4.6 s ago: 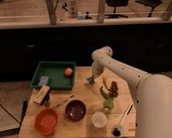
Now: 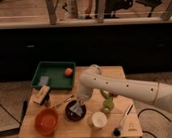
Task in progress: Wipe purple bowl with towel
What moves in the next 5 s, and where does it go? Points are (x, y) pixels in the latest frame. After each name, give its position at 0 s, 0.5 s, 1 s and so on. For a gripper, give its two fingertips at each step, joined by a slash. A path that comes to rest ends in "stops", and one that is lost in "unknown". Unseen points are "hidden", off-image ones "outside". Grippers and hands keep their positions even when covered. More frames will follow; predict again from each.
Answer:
blue-grey towel: (77, 109) (77, 111) (76, 112) (73, 112) (70, 112) (68, 114) (74, 118) (77, 112) (69, 112) (68, 114) (78, 116)
robot's right gripper: (80, 105)/(79, 104) (80, 107)/(78, 106) (80, 109)/(78, 107) (79, 107)/(78, 105) (74, 105)/(72, 103) (70, 110)/(68, 109) (78, 115)/(76, 114) (82, 108)/(80, 106) (71, 107)/(69, 106) (69, 110)/(67, 109) (81, 112)/(79, 111)

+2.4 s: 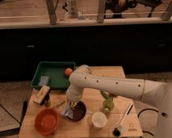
blue-grey towel: (67, 112) (73, 120) (79, 112) (70, 112) (68, 114) (76, 116) (79, 110) (72, 110) (71, 117) (76, 115) (76, 110)
robot's right gripper: (70, 108)/(68, 107) (76, 116)/(74, 115) (82, 108)/(80, 107) (74, 106)/(72, 105) (68, 110)/(66, 109) (79, 112)/(77, 111) (82, 106)/(80, 105) (74, 104)/(72, 103) (73, 113)/(71, 113) (80, 112)/(78, 111) (78, 105)/(76, 104)

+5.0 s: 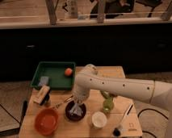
blue-grey towel: (76, 110) (75, 111) (76, 113) (76, 112) (72, 111) stops
robot's right gripper: (78, 105)/(76, 104) (71, 108)/(69, 107) (78, 113)/(76, 112) (79, 106)/(77, 105) (74, 107)/(72, 106) stops

